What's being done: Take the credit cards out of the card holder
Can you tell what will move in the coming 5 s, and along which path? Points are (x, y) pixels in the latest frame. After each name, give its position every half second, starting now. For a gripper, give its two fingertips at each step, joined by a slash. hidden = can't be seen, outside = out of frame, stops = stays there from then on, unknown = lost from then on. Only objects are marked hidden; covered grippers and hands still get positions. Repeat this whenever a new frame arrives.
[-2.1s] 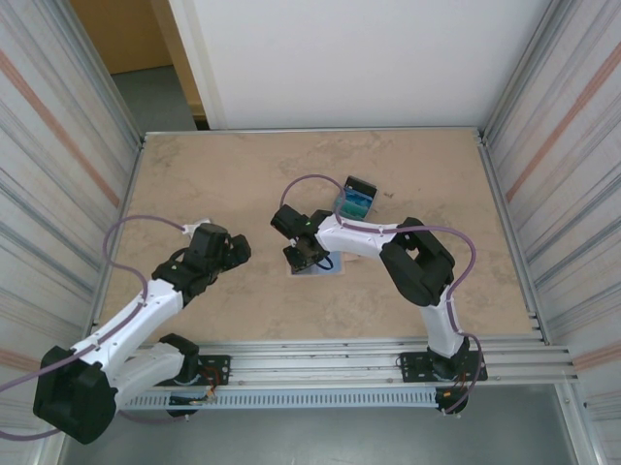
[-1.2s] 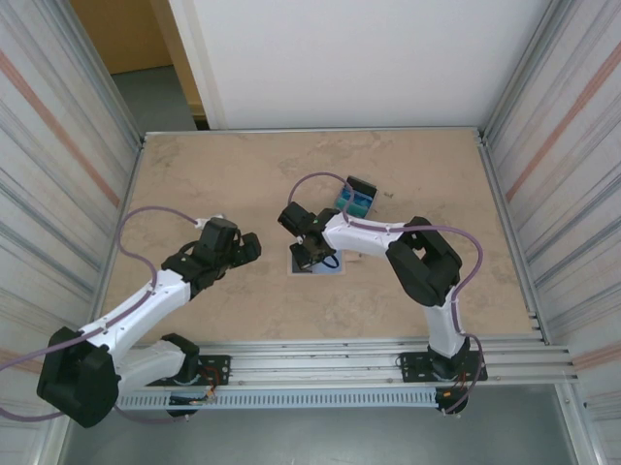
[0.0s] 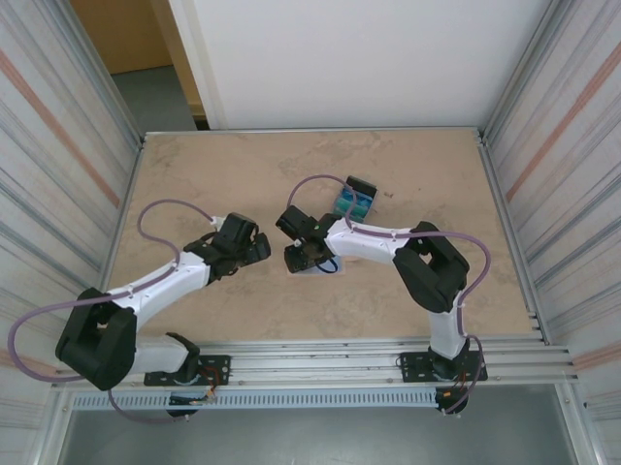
robot's left gripper: (228, 252)/(260, 242) (228, 252)/(260, 241) (228, 251)/(260, 240) (228, 251)/(260, 240) (226, 250)/(258, 239) (225, 250)/(258, 239) (230, 251)/(262, 242) (243, 252)/(277, 248) (254, 256)/(287, 255) stops
robot's right gripper: (289, 263)/(303, 258) (287, 269)/(304, 262) (289, 268)/(304, 263) (294, 266)/(301, 263) (296, 258)/(305, 255) (313, 260)/(322, 257) (322, 259)/(331, 257) (337, 256)/(347, 254) (321, 249)/(328, 248) (306, 255)/(312, 255) (301, 253)/(309, 253)

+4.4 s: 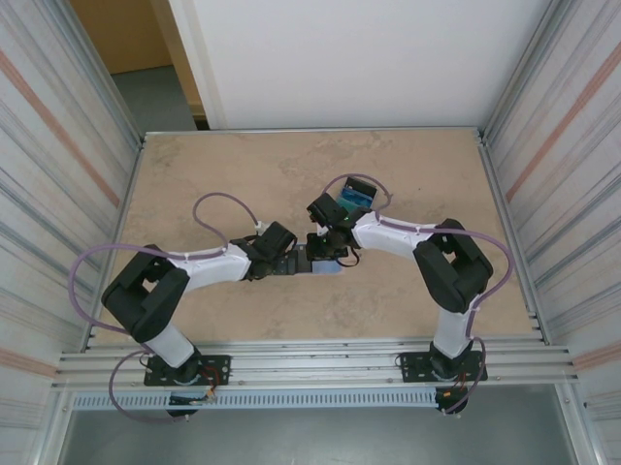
robot's left gripper: (258, 257)/(290, 258) (257, 258)/(290, 258) (257, 258)/(289, 259) (256, 258)/(289, 259) (256, 258)/(288, 259) (255, 259)/(288, 259) (256, 258)/(289, 259) (256, 257)/(289, 258) (256, 257)/(289, 258) (257, 256)/(290, 256) (265, 247)/(298, 248)

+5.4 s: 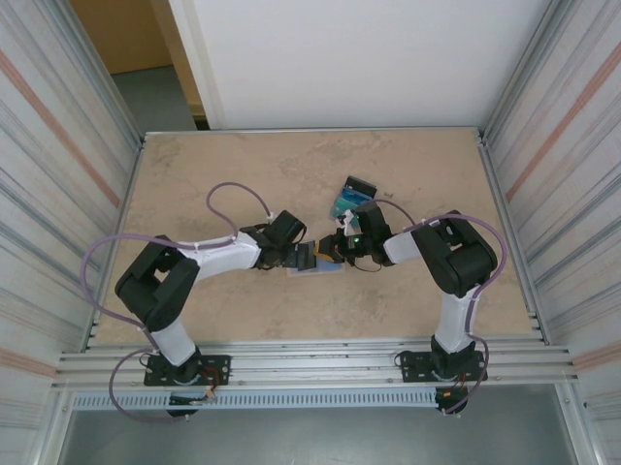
black credit card: (307, 256) (309, 256) (313, 257) (318, 258) (318, 258) (319, 259) (318, 258) (331, 256) (349, 225) (370, 185) (369, 183)
robot's left gripper: (268, 250)/(301, 252) (268, 252)/(300, 254) (267, 253)/(300, 255) (267, 253)/(299, 255) (279, 246)/(311, 249) (278, 251)/(310, 255) (278, 251)/(310, 255) (271, 249)/(304, 254) (265, 238)/(298, 243) (268, 243)/(300, 249) (266, 248)/(298, 254)
robot's right gripper: (313, 250)/(314, 251) (315, 250)/(316, 251) (320, 250)/(320, 251) (326, 253)/(326, 253) (325, 253)/(326, 254) (323, 255)/(327, 257) (317, 254)/(319, 255) (330, 251)/(331, 251) (346, 222)/(347, 222) (372, 179)/(372, 179) (368, 173)/(368, 173)

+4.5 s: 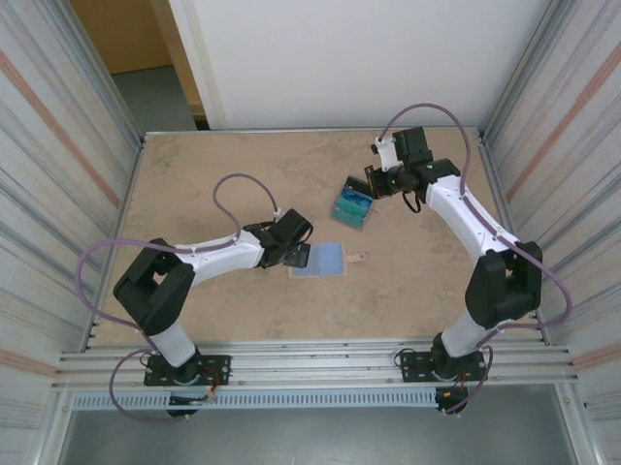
beige card holder with blue sleeves: (319, 260) (317, 259) (315, 259) (313, 259) (313, 259) (308, 258) (305, 258) stops
robot's left gripper: (267, 243)/(300, 250) (265, 247)/(297, 253) (262, 247)/(295, 253) (260, 248)/(292, 252) (259, 248)/(292, 252) (255, 248)/(287, 252) (249, 246)/(281, 250) (233, 239)/(269, 241) (176, 246)/(213, 237) (157, 243)/(194, 232) (166, 229)/(203, 224)
robot's right gripper: (372, 178)/(373, 178) (368, 173)/(368, 173) (364, 178)/(364, 178) (363, 178)/(364, 178) (356, 183)/(359, 179) (356, 182)/(361, 176) (367, 184)/(377, 178) (382, 199)/(414, 190) (404, 214)/(442, 213) stops

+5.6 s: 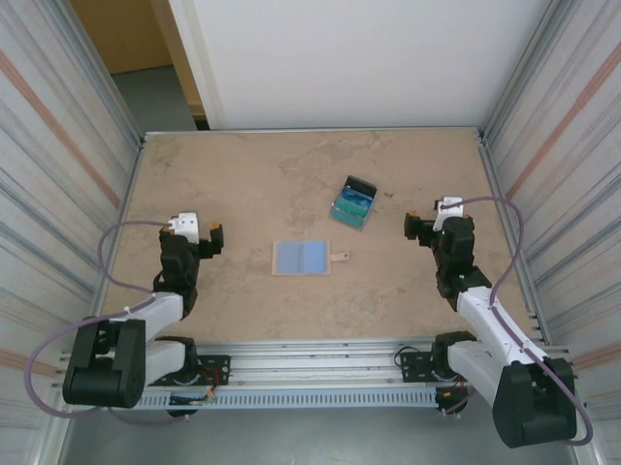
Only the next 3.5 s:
robot's left gripper: (175, 223)/(211, 221) (191, 220)/(225, 224) (188, 210)/(220, 212) stops
robot's right gripper: (414, 210)/(450, 211) (419, 211)/(454, 213) (424, 210)/(458, 213) (424, 205)/(457, 207) (423, 211)/(455, 213) (420, 212)/(452, 212) (412, 221)/(441, 221) (408, 209)/(439, 210)

